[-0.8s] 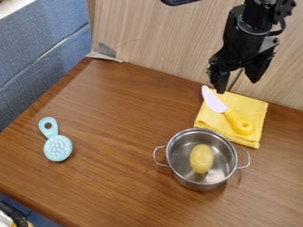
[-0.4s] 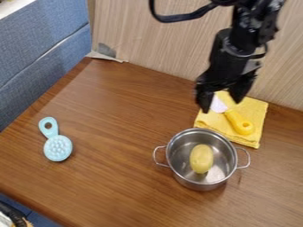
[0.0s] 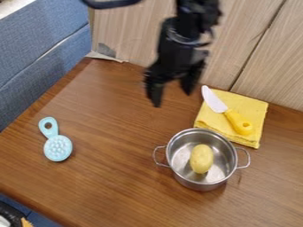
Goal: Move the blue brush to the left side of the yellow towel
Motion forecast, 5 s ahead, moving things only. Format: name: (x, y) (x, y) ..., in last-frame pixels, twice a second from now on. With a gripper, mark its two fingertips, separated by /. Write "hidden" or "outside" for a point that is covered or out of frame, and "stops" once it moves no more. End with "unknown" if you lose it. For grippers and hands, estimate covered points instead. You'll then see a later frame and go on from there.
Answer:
light blue brush: (56, 141) (56, 141) (56, 141) (56, 141) (56, 141) (57, 139) (75, 124) (113, 104) (148, 93) (165, 100) (175, 104)
black robot gripper: (157, 106)/(188, 95) (94, 127)/(129, 114) (50, 142)/(88, 130) (39, 149)/(77, 138) (40, 154)/(78, 143) (44, 154)/(77, 145) (61, 137)/(93, 133) (98, 115)/(129, 115) (134, 102)/(162, 106) (150, 106)/(179, 113) (160, 109)/(189, 117)

